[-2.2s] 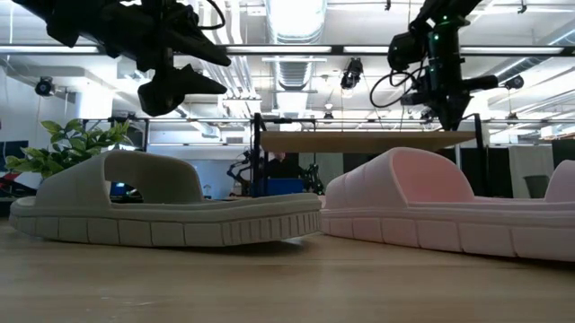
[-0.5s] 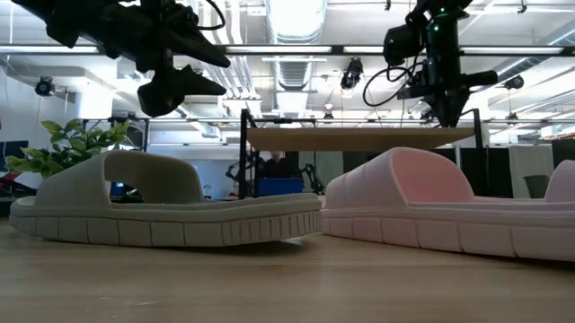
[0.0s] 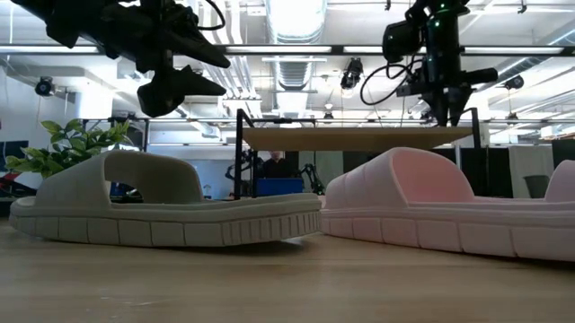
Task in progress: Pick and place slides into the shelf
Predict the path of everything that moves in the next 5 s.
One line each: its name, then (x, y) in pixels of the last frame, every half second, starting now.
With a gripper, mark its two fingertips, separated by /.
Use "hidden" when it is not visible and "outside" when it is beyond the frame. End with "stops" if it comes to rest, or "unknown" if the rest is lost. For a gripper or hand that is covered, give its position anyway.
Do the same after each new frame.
robot's right gripper: (445, 128)/(453, 126) (444, 102)/(458, 103) (458, 50)/(467, 59) (502, 46)/(507, 59) outside outside outside outside outside outside outside

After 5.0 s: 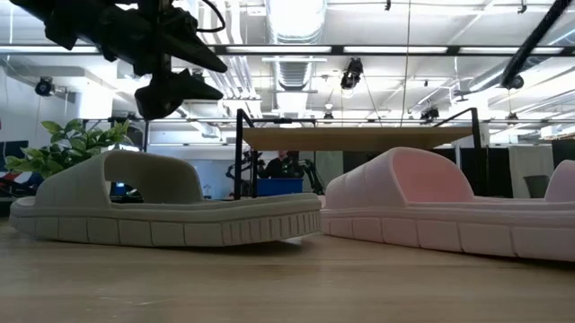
grey slide sandal: (164, 205) (164, 205) (156, 205) (119, 205) (88, 204) (56, 204) (56, 204) (56, 204) (56, 204) (56, 204) (49, 204)
grey slide sandal: hidden hidden hidden (540, 204) (499, 192) (458, 179) (458, 179) (460, 174) (466, 160) (424, 125) (361, 133)
pink slide sandal: (454, 209) (454, 209) (434, 208) (345, 205) (297, 205) (249, 205) (249, 205) (249, 205) (249, 205) (242, 203) (229, 201)
robot's right gripper: outside outside outside outside (439, 113)/(450, 125) (527, 90)/(531, 108) outside outside outside (448, 133)/(449, 134) (330, 107)/(331, 108)

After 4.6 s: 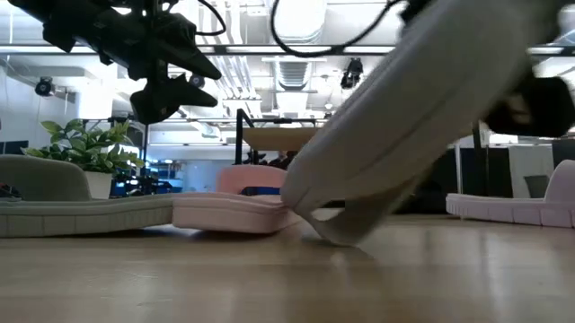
grey slide sandal: (413, 117) (348, 137) (354, 191) (376, 198) (376, 198) (374, 199) (353, 197) (334, 134) (364, 101) (371, 95) (340, 109)
pink slide sandal: (241, 203) (226, 201) (226, 201) (226, 201) (226, 201) (225, 202) (225, 203) (227, 199) stops
robot's left gripper: (215, 103)/(219, 80) (215, 103)/(219, 80) (214, 102)/(217, 79) (214, 102)/(217, 79) (214, 102)/(217, 79) (209, 110)/(213, 88) (209, 111)/(212, 89) (209, 111)/(212, 89) (207, 114)/(211, 93) (204, 120)/(208, 99) (204, 120)/(208, 99)
robot's right gripper: (411, 124)/(412, 125) (320, 99)/(320, 100) (383, 114)/(384, 115) (388, 123)/(402, 140) (345, 109)/(376, 147) (313, 149)/(345, 182) (299, 146)/(318, 166) (293, 104)/(294, 105) (359, 61)/(359, 62) (354, 79)/(355, 79) (330, 101)/(330, 102)

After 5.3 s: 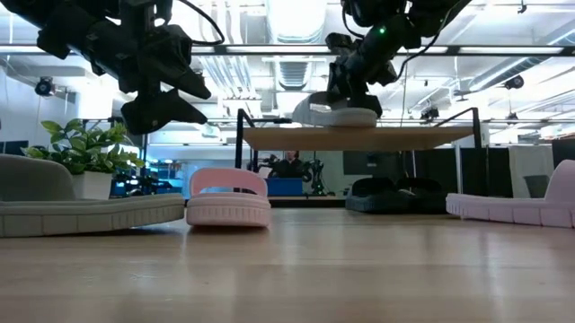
grey slide sandal: (334, 111) (345, 113) (358, 115) (361, 116) (361, 117) (361, 117) (361, 117) (352, 116) (340, 116) stops
robot's right gripper: (330, 100)/(331, 102) (328, 93)/(334, 104) (335, 93)/(342, 103) (331, 102)/(339, 111) (350, 94)/(360, 102) (398, 107)/(407, 111) (417, 111)/(417, 111) (418, 123)/(418, 123) (392, 116)/(392, 116) (341, 63)/(341, 63) (282, 91)/(282, 91)

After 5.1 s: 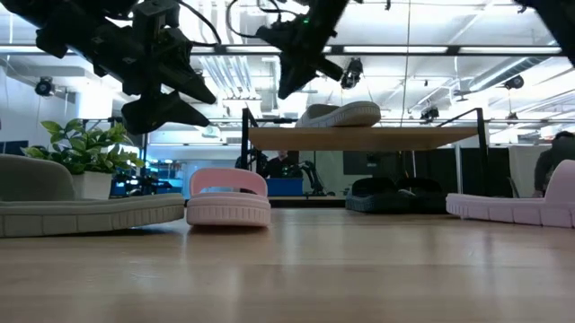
robot's left gripper: (207, 123)/(213, 104) (204, 128)/(210, 109) (202, 130)/(207, 111) (200, 133)/(205, 114) (198, 133)/(202, 113) (197, 133)/(202, 113) (198, 132)/(202, 112) (154, 132)/(154, 118) (56, 46)/(24, 26) (47, 135)/outside (45, 160)/outside
robot's right gripper: (283, 97)/(283, 97) (297, 125)/(297, 125) (311, 120)/(311, 120) (342, 96)/(342, 96) (384, 116)/(384, 116) (370, 132)/(370, 132) (358, 119)/(358, 119) (360, 78)/(360, 78) (363, 47)/(363, 47) (389, 21)/(389, 21) (410, 31)/(410, 31)

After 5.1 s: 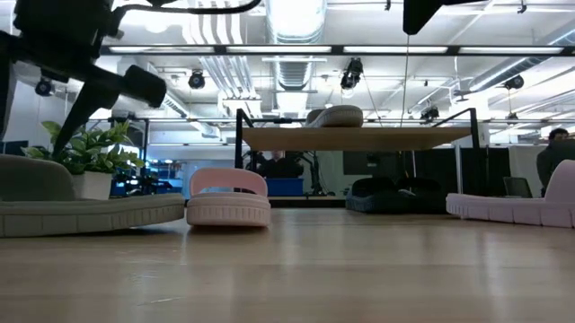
grey slide sandal: (45, 204) (42, 205) (15, 208) (17, 196) (85, 126) (243, 32) (351, 48) (386, 106) (397, 161) (333, 196) (332, 208)
pink slide sandal: (228, 198) (228, 198) (228, 198) (228, 198) (228, 198) (228, 198) (228, 198) (228, 198) (226, 198) (217, 199) (217, 199)
robot's left gripper: (49, 155)/outside (34, 178)/outside outside outside (33, 89)/(33, 89) outside (355, 13)/(355, 13) (377, 84)/(383, 52) (375, 115)/(388, 75) (345, 120)/(356, 81) (236, 163)/(239, 129)
robot's right gripper: (411, 33)/(411, 33) (410, 33)/(411, 33) (411, 33)/(411, 33) (411, 34)/(411, 34) (404, 19)/(404, 19) outside outside outside stops

